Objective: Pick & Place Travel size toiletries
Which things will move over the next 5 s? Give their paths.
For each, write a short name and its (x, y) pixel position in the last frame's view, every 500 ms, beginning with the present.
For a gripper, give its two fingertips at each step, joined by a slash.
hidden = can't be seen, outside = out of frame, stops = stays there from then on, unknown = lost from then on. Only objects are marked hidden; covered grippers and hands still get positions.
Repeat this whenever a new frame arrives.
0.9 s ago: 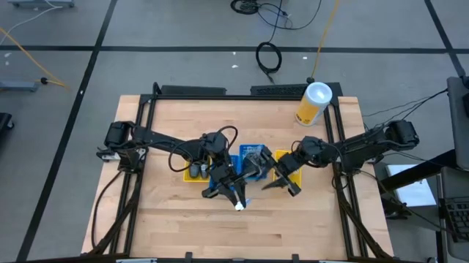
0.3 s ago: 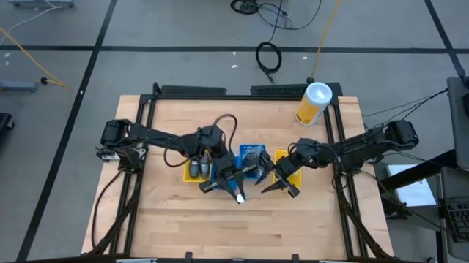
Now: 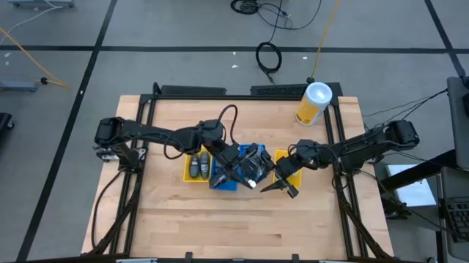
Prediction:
small white toothpaste tube: (251, 183) (262, 170) (265, 164) (265, 164) (266, 165) (267, 165) (268, 164) (274, 165) (281, 165) (287, 165) (286, 167)
robot's left gripper: (254, 187)/(252, 189) (267, 171)/(265, 173) (269, 161)/(269, 164) (269, 162)/(269, 165) (271, 161)/(271, 164) (270, 160)/(270, 163) (268, 152)/(268, 163) (257, 148)/(258, 161) (248, 149)/(250, 161) stops
robot's right gripper: (260, 191)/(255, 184) (262, 189)/(258, 182) (265, 173)/(262, 166) (265, 167)/(263, 158) (257, 169)/(255, 160) (257, 166)/(256, 162) (258, 167)/(257, 165) (266, 166)/(265, 164) (280, 166)/(280, 164) (285, 164)/(285, 162) (285, 170)/(285, 161)

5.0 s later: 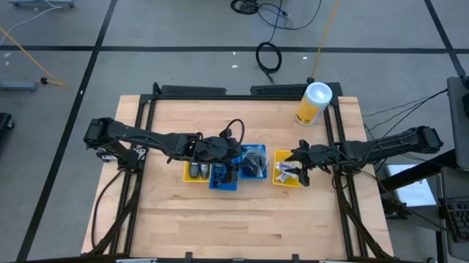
robot's left gripper: (248, 150)/(250, 162) (243, 151)/(245, 163) (223, 146)/(227, 157) (200, 151)/(201, 161) (191, 150)/(193, 160) stops
robot's right gripper: (285, 170)/(285, 161) (281, 173)/(280, 164) (285, 174)/(284, 167) (293, 166)/(292, 160) (292, 168)/(291, 163) (292, 168)/(291, 163) (294, 165)/(293, 160) (301, 157)/(300, 152) stops

